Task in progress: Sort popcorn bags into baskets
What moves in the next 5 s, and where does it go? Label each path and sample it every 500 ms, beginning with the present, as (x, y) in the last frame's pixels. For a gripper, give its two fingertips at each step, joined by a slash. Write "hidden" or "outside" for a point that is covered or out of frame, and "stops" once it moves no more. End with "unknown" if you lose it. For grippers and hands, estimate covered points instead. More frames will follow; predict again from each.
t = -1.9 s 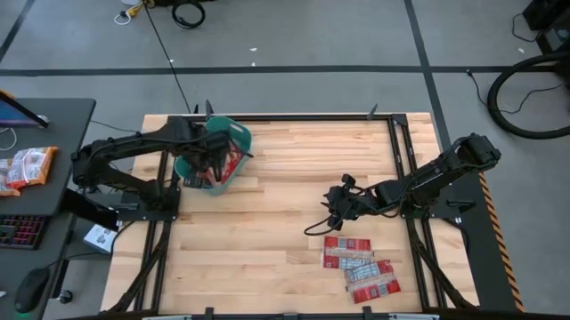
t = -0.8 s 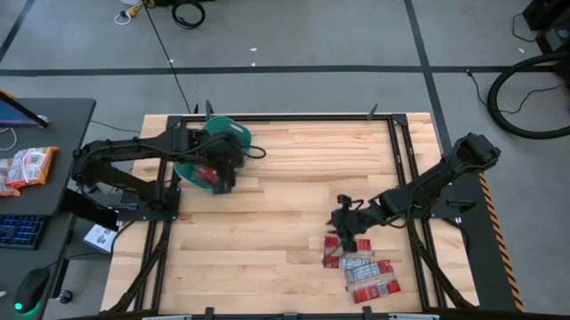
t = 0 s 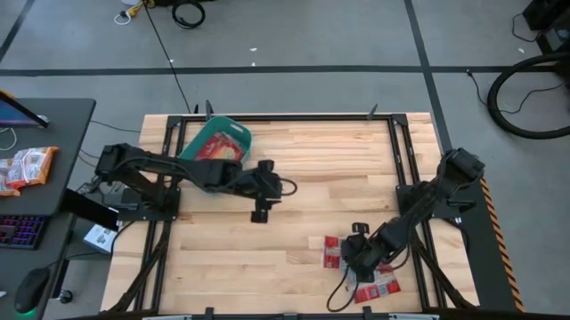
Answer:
red popcorn bag: (347, 252) (317, 228) (298, 211) (298, 212) (299, 211) (300, 210) (299, 211) (299, 212) (299, 212) (299, 209) (300, 207)
robot's left gripper: (282, 189)/(281, 200) (286, 203)/(285, 214) (276, 204)/(275, 214) (279, 209)/(279, 219) (281, 213)/(280, 222) stops
robot's right gripper: (351, 260)/(351, 253) (321, 234)/(321, 228) (304, 213)/(304, 206) (315, 213)/(315, 206) (307, 204)/(307, 194) (304, 203)/(304, 193) (305, 208)/(303, 197) (309, 226)/(307, 215) (318, 229)/(315, 219) (314, 217)/(312, 210) (313, 213)/(313, 212)

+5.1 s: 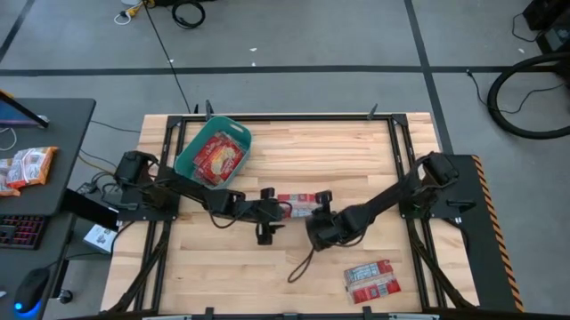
red popcorn bag: (300, 206) (302, 214) (302, 216) (287, 208) (263, 181) (236, 162) (220, 155) stops
robot's left gripper: (286, 214)/(285, 226) (287, 210)/(285, 225) (286, 217)/(286, 221) (275, 208)/(275, 211) (252, 183)/(253, 185) (229, 168)/(230, 169) (211, 162)/(213, 162) (201, 155)/(208, 157) (213, 151)/(220, 157) (247, 182)/(249, 192) (257, 185)/(258, 195)
robot's right gripper: (313, 213)/(313, 212) (311, 218)/(311, 217) (311, 220)/(311, 218) (316, 205)/(318, 196) (319, 203)/(321, 193) (317, 204)/(318, 194) (315, 205)/(316, 195) (314, 207)/(315, 197) (315, 211)/(314, 201) (332, 245)/(328, 236) (343, 258)/(341, 249)

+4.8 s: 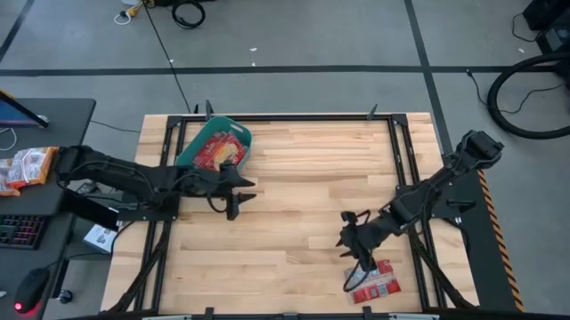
red popcorn bag: (372, 281) (372, 281) (372, 281) (343, 253) (314, 225) (314, 225) (314, 224) (314, 223) (313, 220) (311, 217) (305, 218)
robot's left gripper: (256, 185)/(257, 195) (265, 185)/(266, 196) (269, 181)/(269, 193) (269, 183)/(270, 195) (276, 206)/(275, 217) (289, 214)/(287, 225) (297, 222)/(295, 233) (294, 225)/(293, 235) (294, 226)/(292, 236) (293, 218)/(291, 232) (292, 216)/(291, 228)
robot's right gripper: (340, 256)/(336, 246) (349, 271)/(347, 262) (371, 287)/(371, 280) (328, 240)/(327, 235) (327, 229)/(328, 223) (327, 239)/(325, 234) (324, 243)/(322, 234) (321, 235)/(318, 226) (311, 226)/(310, 221) (312, 221)/(312, 219) (304, 222)/(304, 220)

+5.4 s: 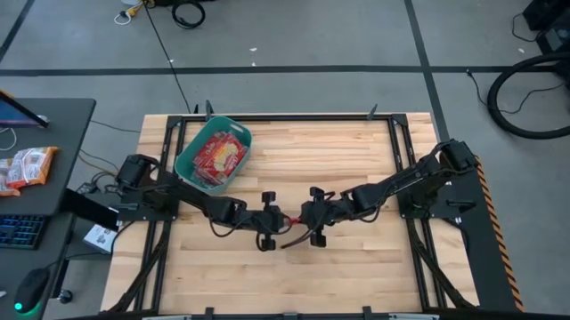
red popcorn bag: (301, 220) (280, 197) (253, 168) (235, 161) (217, 154) (210, 147) (217, 142) stops
robot's left gripper: (289, 218)/(289, 223) (277, 202)/(278, 204) (248, 175)/(248, 177) (218, 154)/(219, 155) (198, 149)/(200, 150) (192, 145)/(202, 149) (207, 150)/(215, 156) (232, 176)/(235, 186) (234, 184)/(236, 192) (227, 175)/(228, 180) (218, 169)/(218, 169)
robot's right gripper: (298, 223)/(298, 220) (309, 205)/(310, 195) (316, 199)/(317, 190) (315, 201)/(316, 192) (314, 201)/(315, 192) (314, 202)/(314, 193) (314, 202)/(314, 193) (316, 202)/(317, 193) (327, 188)/(327, 181) (337, 170)/(338, 164) (352, 159)/(352, 158)

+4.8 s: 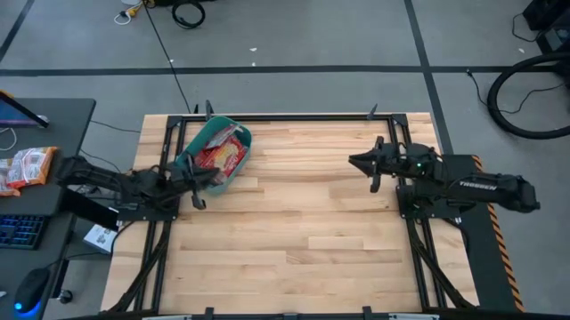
robot's right gripper: (347, 160)/(348, 157) (357, 156)/(357, 156) (359, 154)/(359, 154) (355, 169)/(355, 168) (354, 163)/(354, 163) stops

